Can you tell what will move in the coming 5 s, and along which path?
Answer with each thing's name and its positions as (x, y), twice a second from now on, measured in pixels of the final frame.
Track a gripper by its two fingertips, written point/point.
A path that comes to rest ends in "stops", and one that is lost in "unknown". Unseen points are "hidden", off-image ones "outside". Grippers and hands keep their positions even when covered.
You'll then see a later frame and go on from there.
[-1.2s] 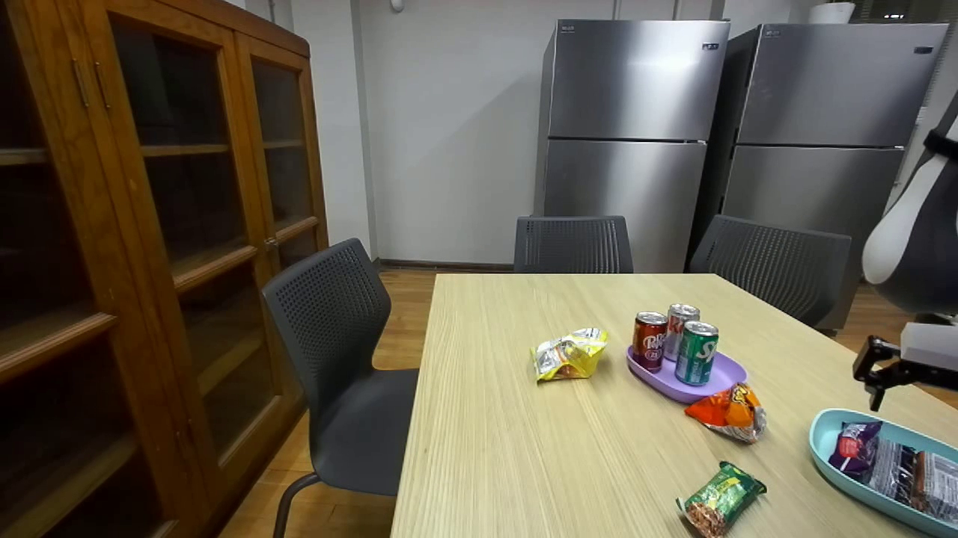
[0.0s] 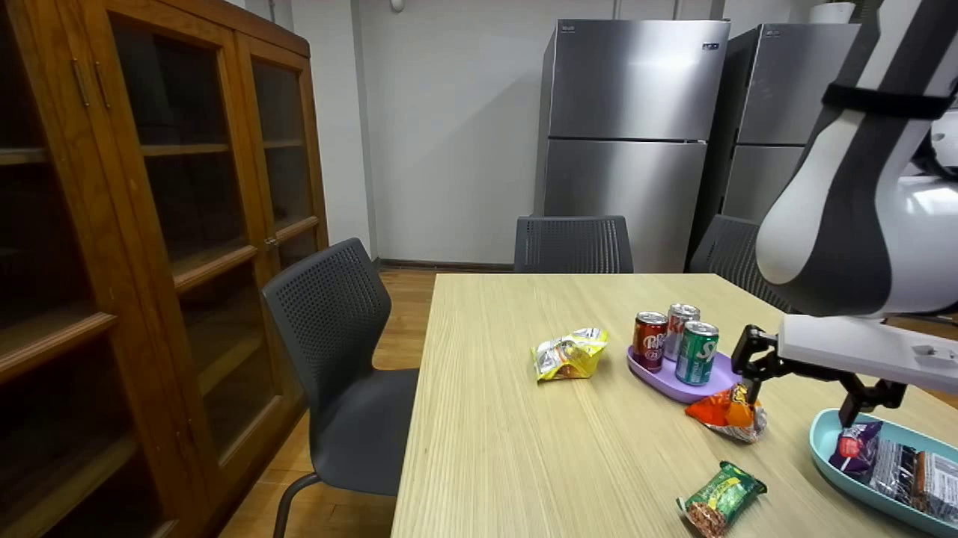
green granola bar packet: (721, 499) (721, 499) (721, 499) (721, 499) (721, 499) (721, 499) (721, 499) (714, 496) (702, 473) (741, 434) (820, 424)
gripper: (839, 418)/(754, 401) (801, 429)/(717, 409) (785, 440)/(701, 416) (788, 466)/(702, 436) (791, 499)/(702, 465) (789, 519)/(702, 484) (760, 515)/(680, 480) (741, 509)/(674, 478) (710, 473)/(681, 459) (749, 427)/(718, 413) (836, 418)/(802, 403)

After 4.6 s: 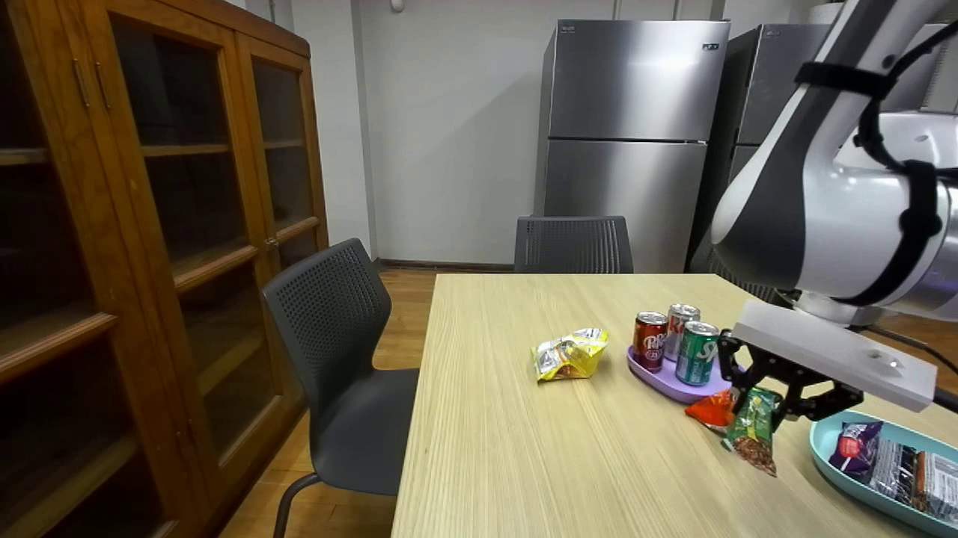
green granola bar packet: (753, 427) (837, 423) (862, 431) (883, 441) (904, 450) (904, 453) stops
gripper: (767, 425)/(736, 411) (854, 419)/(819, 404) (907, 422)/(870, 407) (927, 424)/(890, 410) (925, 449)/(888, 435) (928, 460)/(876, 440) (945, 452)/(855, 419) (930, 413)/(842, 384) (887, 372)/(803, 351) (817, 329)/(742, 318) (718, 292)/(653, 288)

